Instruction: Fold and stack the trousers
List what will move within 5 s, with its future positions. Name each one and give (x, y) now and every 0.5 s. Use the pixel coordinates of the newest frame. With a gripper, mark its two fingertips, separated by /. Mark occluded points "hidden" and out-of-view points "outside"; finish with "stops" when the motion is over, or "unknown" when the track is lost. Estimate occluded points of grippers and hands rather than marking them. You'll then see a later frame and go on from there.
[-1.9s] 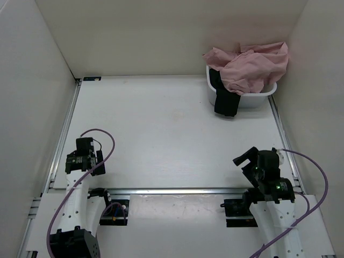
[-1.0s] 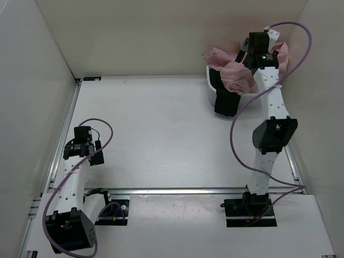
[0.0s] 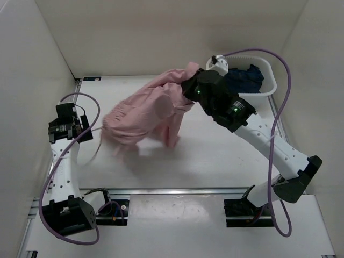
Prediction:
pink trousers: (150, 109) (160, 152) (160, 152) (141, 153) (146, 141) (169, 146) (176, 148) (177, 148) (177, 148) (171, 152) (172, 154)
robot's left gripper: (64, 143)/(85, 138) (68, 147)/(88, 142) (99, 170)/(116, 170) (105, 170)/(105, 170) (73, 111)/(73, 111) (98, 105)/(115, 108) (76, 122)/(95, 122) (86, 121)/(102, 118) (103, 120)/(103, 120) (73, 136)/(73, 135) (54, 141)/(69, 137)
robot's right gripper: (182, 84)/(183, 84) (189, 132)/(208, 132) (157, 173)/(169, 161) (142, 151)/(142, 151) (198, 111)/(198, 111) (242, 151)/(243, 151) (229, 138)/(249, 148) (214, 153)/(233, 155) (217, 157)/(231, 159) (234, 144)/(234, 144) (249, 129)/(249, 129)

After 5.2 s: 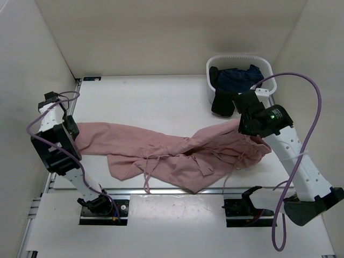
pink trousers: (173, 154) (173, 154) (173, 154) (173, 154) (179, 147) (177, 138) (183, 137) (183, 137) (180, 136) (173, 134) (172, 147)
robot's left gripper: (57, 145)/(73, 140) (67, 154)/(83, 149) (61, 156)/(78, 149) (77, 151)/(77, 151) (57, 131)/(57, 131) (75, 105)/(75, 105) (79, 98)/(95, 97) (104, 159)/(121, 159) (117, 170)/(118, 170) (78, 141)/(78, 141) (69, 181)/(88, 175)
robot's right gripper: (249, 129)/(249, 129) (248, 130)/(248, 130) (248, 133)/(248, 133) (248, 133)/(248, 133) (278, 123)/(278, 123) (270, 120)/(270, 120) (269, 110)/(288, 118) (269, 143)/(282, 159) (262, 154)/(262, 154) (257, 156)/(257, 156) (259, 172)/(259, 172)

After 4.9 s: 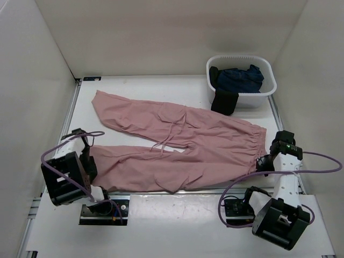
pink trousers: (173, 146) (170, 148) (169, 145) (168, 136) (166, 142) (166, 146) (166, 146) (163, 137) (162, 138) (166, 137) (168, 137)
robot's left gripper: (75, 185)/(90, 182) (60, 182)/(75, 170) (77, 173)/(77, 173) (59, 154)/(60, 154) (53, 145)/(58, 143) (65, 158)/(78, 153) (81, 159)/(90, 156) (70, 130)/(70, 130) (56, 129)/(56, 129) (74, 117)/(86, 116) (54, 142)/(72, 134)
robot's right gripper: (258, 171)/(258, 171) (262, 171)/(262, 171) (264, 164)/(264, 164) (258, 133)/(258, 133) (260, 142)/(260, 142) (261, 144)/(261, 144) (260, 151)/(260, 151) (261, 156)/(261, 156) (260, 162)/(260, 162) stops

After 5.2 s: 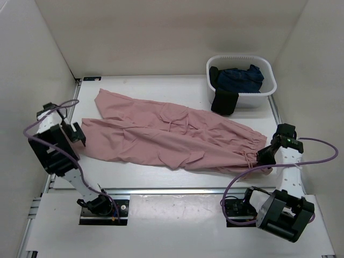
pink trousers: (168, 137) (167, 139) (165, 144) (163, 149) (161, 150) (161, 151) (158, 153) (156, 155) (156, 155) stops
robot's left gripper: (68, 154)/(84, 146) (80, 155)/(80, 155) (58, 160)/(58, 160) (48, 180)/(63, 171) (57, 114)/(75, 108) (93, 120)/(108, 118) (76, 140)/(93, 138) (78, 98)/(94, 95) (94, 110)/(96, 110) (87, 107)/(87, 107) (88, 113)/(88, 113)
robot's right gripper: (259, 162)/(259, 162) (254, 161)/(260, 171) (251, 169)/(251, 169) (252, 165)/(256, 183) (264, 133)/(272, 150) (250, 130)/(257, 144) (250, 136)/(255, 144) (248, 125)/(256, 134) (248, 132)/(251, 135) (249, 122)/(251, 124) (239, 133)/(245, 142)

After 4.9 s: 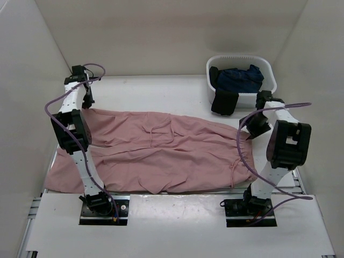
pink trousers: (154, 154) (153, 152) (152, 152) (155, 165) (155, 165) (155, 167) (155, 167) (157, 167) (162, 167) (167, 163) (168, 163)
robot's left gripper: (87, 109)/(87, 109) (84, 112)/(84, 112) (55, 111)/(55, 111) (59, 179)/(59, 179) (40, 137)/(40, 137) (52, 179)/(52, 179) (51, 188)/(58, 179) (49, 163)/(60, 154) (84, 164)/(94, 162) (77, 144)/(83, 143) (63, 171)/(74, 166)
robot's right gripper: (241, 130)/(248, 139) (244, 132)/(244, 132) (251, 124)/(251, 124) (251, 165)/(251, 165) (247, 144)/(247, 144) (248, 167)/(248, 167) (257, 158)/(263, 171) (236, 149)/(239, 152) (242, 162)/(242, 162) (252, 138)/(252, 138) (245, 147)/(245, 147)

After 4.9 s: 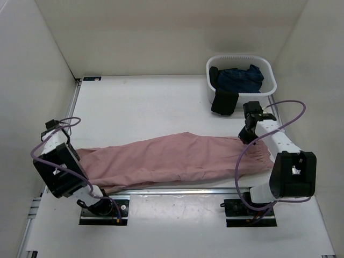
pink trousers: (168, 163) (167, 163) (166, 163) (166, 163) (166, 163) (166, 163) (166, 163) (165, 163) (165, 159) (167, 148) (161, 145)
robot's left gripper: (63, 172)/(74, 167) (68, 170)/(71, 169) (65, 163)/(66, 163) (61, 151)/(64, 150) (49, 137)/(57, 135) (81, 171)/(85, 171) (72, 164)/(78, 163) (75, 169)/(82, 169) (76, 168)/(82, 168) (95, 140)/(102, 141) (95, 141)/(102, 142)
robot's right gripper: (246, 143)/(246, 143) (244, 148)/(244, 148) (244, 149)/(244, 149) (246, 154)/(246, 154) (252, 143)/(254, 144) (251, 158)/(251, 158) (255, 143)/(263, 149) (246, 162)/(256, 178) (250, 157)/(250, 157) (273, 131)/(273, 131) (179, 127)/(179, 127)

